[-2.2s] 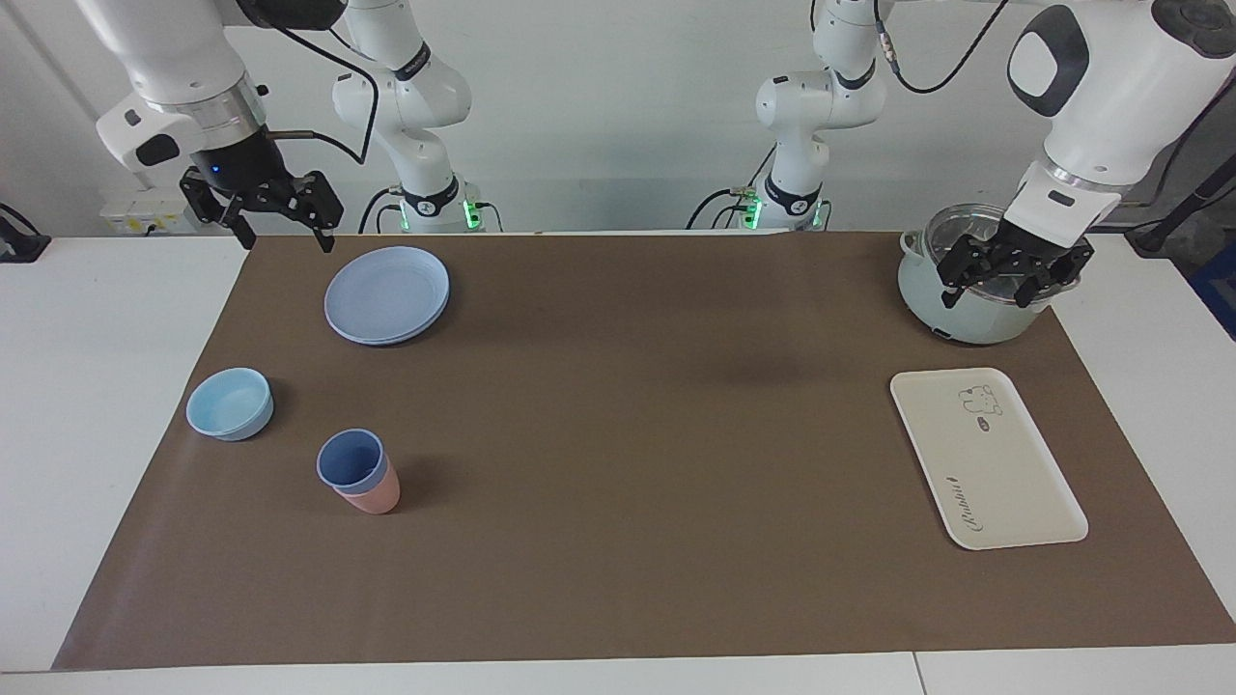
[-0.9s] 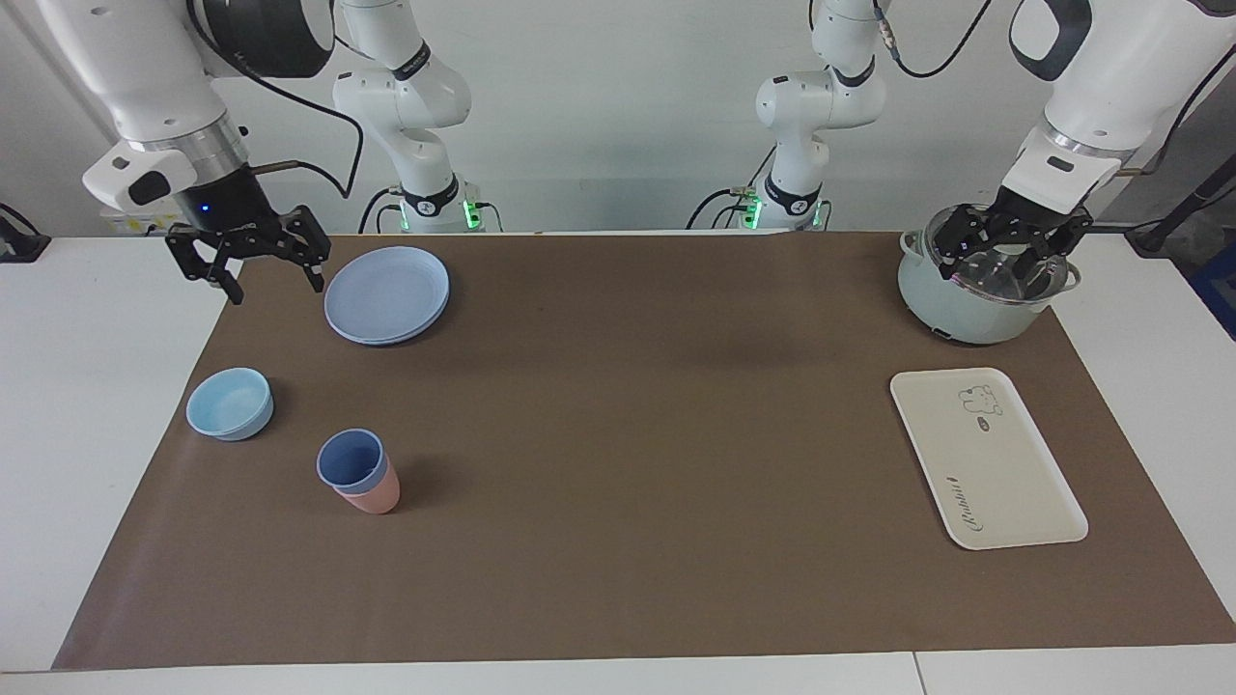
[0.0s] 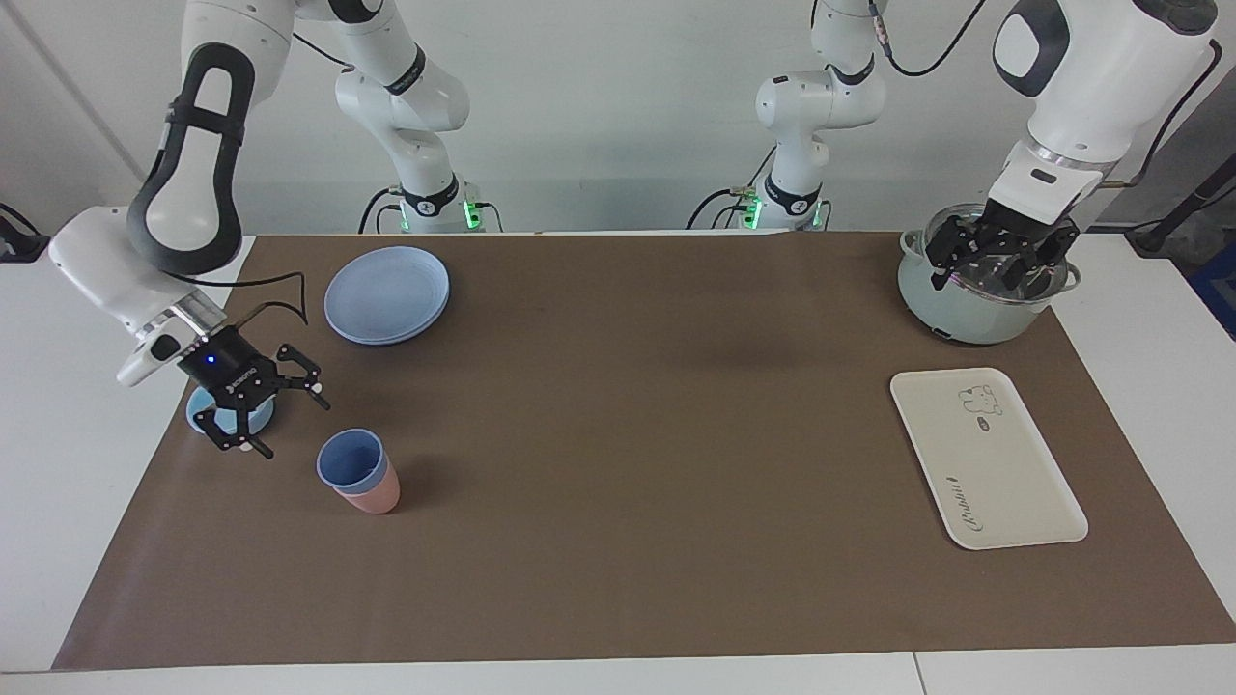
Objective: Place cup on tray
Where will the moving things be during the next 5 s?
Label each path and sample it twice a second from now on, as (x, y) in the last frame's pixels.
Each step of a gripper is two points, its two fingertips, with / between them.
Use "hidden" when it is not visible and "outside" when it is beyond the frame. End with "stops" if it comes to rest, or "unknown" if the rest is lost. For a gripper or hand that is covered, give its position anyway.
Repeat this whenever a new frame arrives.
blue cup: (357, 469) (357, 469) (357, 469) (357, 469) (357, 469) (393, 436) (429, 401) (528, 343) (598, 308) (616, 297) (616, 297)
pink cup: (363, 481) (363, 481) (363, 481) (363, 481) (363, 481) (396, 448) (429, 415) (514, 356) (574, 320) (593, 309) (593, 309)
robot's left gripper: (941, 284)/(1008, 284) (939, 284)/(1007, 283) (940, 286)/(1008, 285) (940, 286)/(1008, 285) (942, 286)/(1010, 286) (942, 287)/(1010, 287) (888, 301)/(960, 306) (779, 303)/(840, 319) (683, 320)/(728, 345) (649, 320)/(693, 345) (637, 302)/(674, 325)
robot's right gripper: (274, 456)/(327, 411) (314, 487)/(358, 441) (332, 494)/(376, 447) (345, 499)/(390, 451) (346, 503)/(392, 457) (352, 506)/(394, 465) (411, 444)/(450, 397) (510, 370)/(544, 327) (581, 336)/(610, 299) (595, 329)/(621, 293) (594, 329)/(621, 293)

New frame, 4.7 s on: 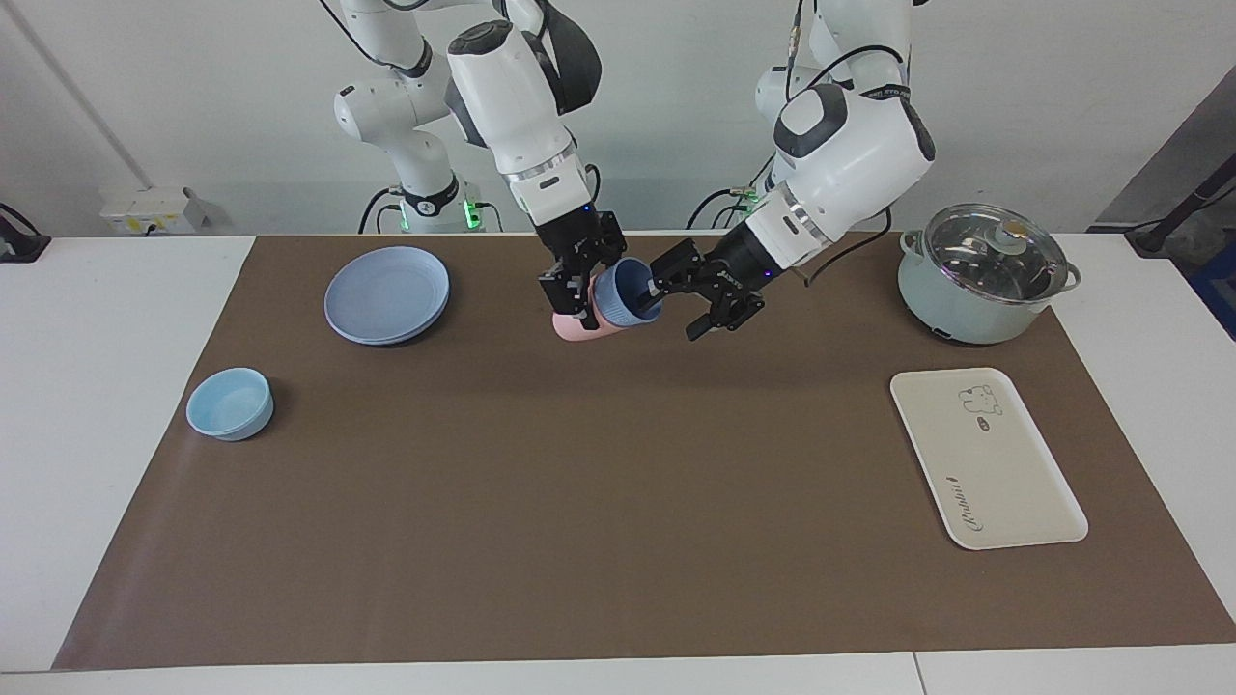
blue cup: (616, 297) (616, 297) (616, 297) (642, 294) (801, 344) (887, 378) (970, 412) (1024, 440) (1020, 454) stops
pink cup: (593, 309) (593, 309) (591, 309) (586, 311) (523, 345) (493, 361) (464, 377) (444, 389) (442, 392) (442, 392) (424, 396)
robot's left gripper: (643, 306)/(687, 334) (637, 303)/(665, 321) (647, 309)/(650, 310) (668, 305)/(670, 307) (836, 343)/(839, 344) (997, 363)/(1000, 363) (1053, 400)/(1056, 399) (1053, 440)/(1055, 439) (1051, 448)/(1066, 444) (1034, 439)/(1075, 435) (938, 400)/(993, 403)
robot's right gripper: (594, 329)/(621, 293) (594, 329)/(621, 293) (594, 330)/(620, 294) (589, 333)/(617, 297) (517, 367)/(555, 331) (450, 401)/(496, 361) (450, 401)/(496, 361) (426, 414)/(474, 372) (425, 416)/(473, 373) (425, 416)/(473, 373) (396, 421)/(447, 380)

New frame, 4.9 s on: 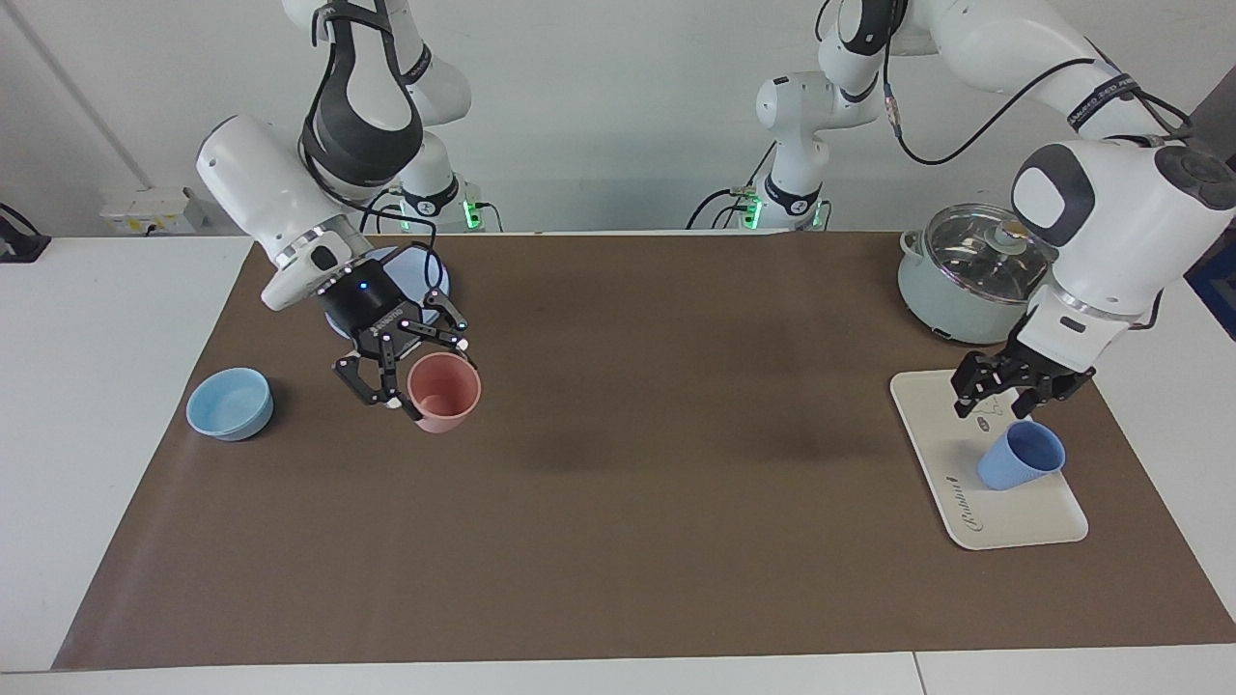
pink cup: (442, 392) (367, 408) (333, 460) (337, 482) stops
robot's left gripper: (962, 411)/(1016, 412) (924, 340)/(983, 346) (912, 272)/(967, 277) (917, 258)/(986, 261) (923, 258)/(992, 260) (945, 259)/(1012, 258) (946, 263)/(1013, 261) (942, 283)/(1010, 281) (922, 280)/(987, 278) (925, 278)/(991, 275) (934, 267)/(1002, 265)
robot's right gripper: (420, 419)/(469, 376) (344, 430)/(398, 389) (309, 485)/(358, 444) (321, 509)/(365, 467) (322, 511)/(367, 468) (297, 505)/(352, 457) (283, 439)/(345, 390) (296, 403)/(366, 373) (282, 305)/(355, 298) (268, 252)/(342, 251) (271, 255)/(344, 254)

